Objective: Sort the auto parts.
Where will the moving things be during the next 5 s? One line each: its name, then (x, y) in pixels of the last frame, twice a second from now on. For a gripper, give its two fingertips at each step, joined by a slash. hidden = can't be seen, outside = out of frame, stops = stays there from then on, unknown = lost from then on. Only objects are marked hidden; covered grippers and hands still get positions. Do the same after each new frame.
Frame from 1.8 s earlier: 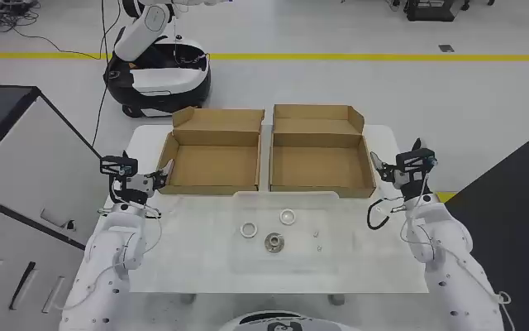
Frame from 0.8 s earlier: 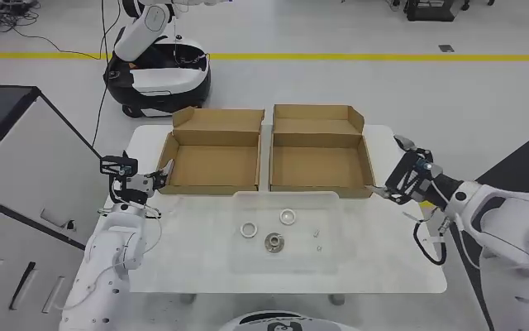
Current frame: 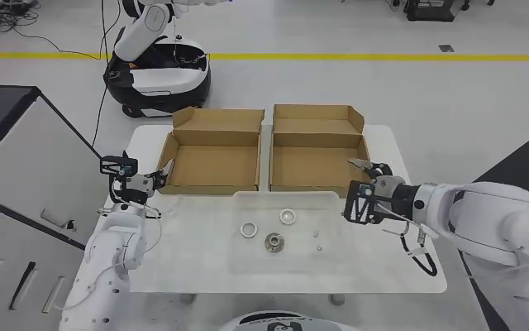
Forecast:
robot's right gripper: (342, 220)/(353, 157) (331, 237)/(336, 172) (330, 246)/(330, 186) (326, 250)/(325, 194) (325, 254)/(324, 200) (325, 258)/(323, 205) (325, 262)/(321, 210) (324, 262)/(320, 214) (320, 254)/(318, 223) (318, 248)/(316, 222) (315, 245)/(314, 221)

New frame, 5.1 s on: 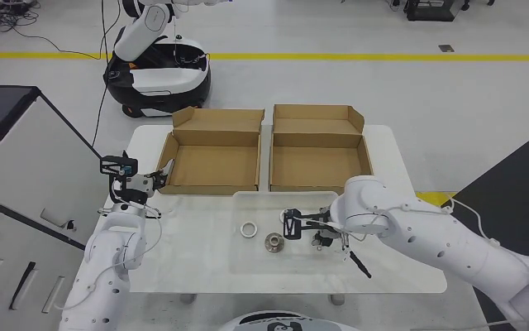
small silver bolt: (316, 234) (316, 234) (316, 234) (316, 234) (316, 234) (315, 234) (315, 234) (314, 234) (309, 226) (309, 216) (308, 214)
robot's right gripper: (315, 245)/(314, 221) (315, 244)/(314, 220) (316, 246)/(315, 223) (316, 247)/(316, 225) (319, 245)/(318, 228) (319, 243)/(319, 233) (319, 239)/(319, 239) (318, 235)/(318, 234) (313, 221)/(313, 221) (314, 212)/(314, 211) (315, 210)/(315, 209)

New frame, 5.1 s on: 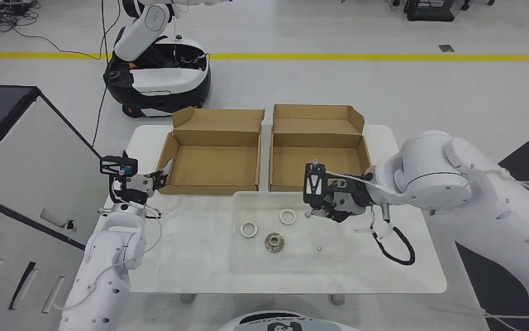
small silver bolt: (308, 214) (322, 199) (369, 205) (406, 212) (408, 217) (405, 217) (423, 204) (404, 189) (347, 170) (358, 150) (385, 128)
robot's right gripper: (313, 210)/(313, 209) (329, 194)/(329, 193) (351, 198)/(351, 198) (422, 206)/(420, 206) (411, 211)/(409, 210) (404, 212)/(402, 212) (421, 210)/(419, 210) (397, 189)/(395, 190) (349, 169)/(348, 170) (362, 155)/(361, 155) (388, 132)/(387, 133)

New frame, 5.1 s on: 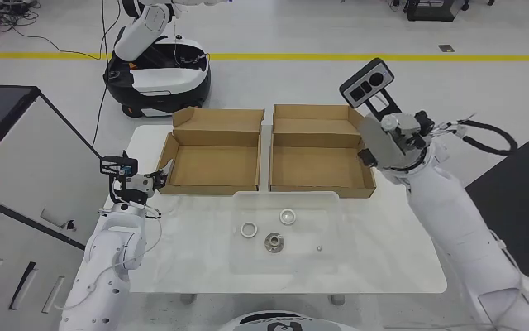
small silver bolt: (390, 123) (353, 133) (356, 138) (379, 139) (402, 140) (412, 141) (400, 137) (371, 126) (342, 116) (319, 107) (315, 117)
robot's right gripper: (387, 131)/(385, 132) (345, 141)/(344, 142) (363, 152)/(362, 152) (402, 153)/(400, 153) (406, 146)/(404, 147) (406, 146)/(404, 147) (406, 146)/(404, 147) (341, 136)/(340, 136) (338, 125)/(338, 126) (323, 107)/(323, 107) (318, 116)/(319, 116)

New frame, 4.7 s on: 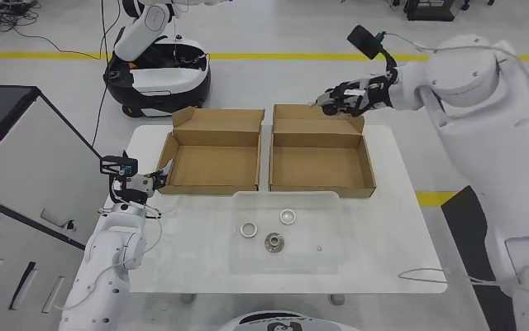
small silver bolt: (313, 104) (317, 125) (331, 148) (339, 159) (339, 167) stops
robot's right gripper: (318, 105)/(319, 105) (321, 124)/(321, 125) (334, 147)/(334, 147) (342, 158)/(343, 158) (341, 167)/(341, 167) (339, 168)/(342, 168) (318, 160)/(357, 160) (309, 146)/(353, 143) (305, 150)/(350, 143) (304, 152)/(348, 142) (305, 172)/(346, 145)

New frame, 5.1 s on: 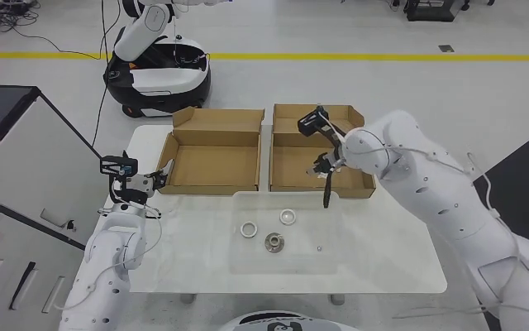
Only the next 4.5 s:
robot's right gripper: (305, 176)/(345, 147) (311, 194)/(340, 153) (314, 219)/(332, 170) (320, 240)/(329, 186) (320, 254)/(325, 200) (319, 256)/(325, 204) (316, 257)/(323, 206) (315, 256)/(320, 215) (317, 257)/(321, 222) (319, 258)/(322, 228)

